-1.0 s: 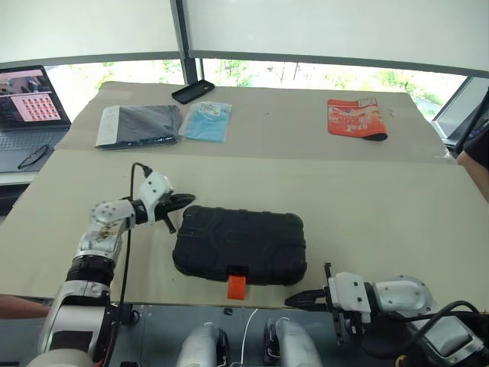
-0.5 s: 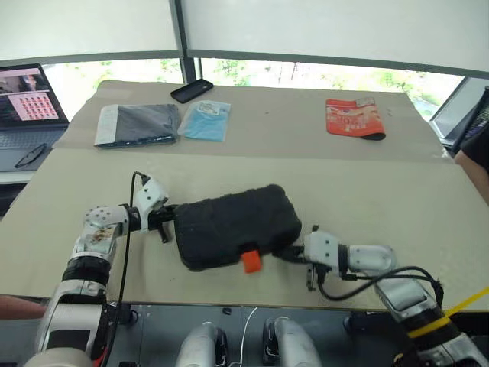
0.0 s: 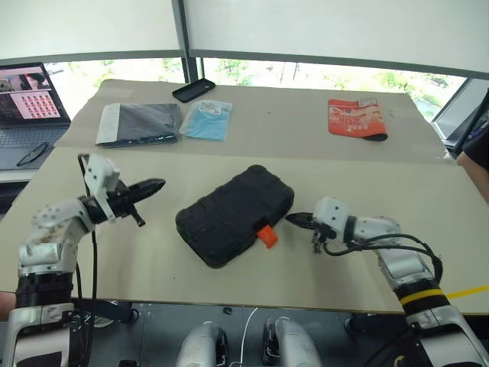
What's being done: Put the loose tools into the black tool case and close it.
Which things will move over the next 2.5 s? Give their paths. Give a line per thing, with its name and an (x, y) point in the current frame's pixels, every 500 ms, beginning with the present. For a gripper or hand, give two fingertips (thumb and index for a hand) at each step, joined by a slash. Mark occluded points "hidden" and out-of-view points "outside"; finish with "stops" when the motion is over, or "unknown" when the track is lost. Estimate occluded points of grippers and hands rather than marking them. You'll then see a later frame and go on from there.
black eyeglasses: (33, 156) (33, 156) (43, 161) (25, 173) hidden hidden
left gripper: (165, 180)/(164, 183) (241, 197)/(241, 200) (248, 206)/(247, 209) stops
right gripper: (285, 219)/(286, 216) (290, 239)/(291, 236) (270, 251)/(271, 248) (263, 248)/(264, 245) (257, 240)/(258, 237) (254, 229)/(255, 226)
human hand: outside outside (36, 158)/(50, 162) (25, 170)/(37, 175) outside outside

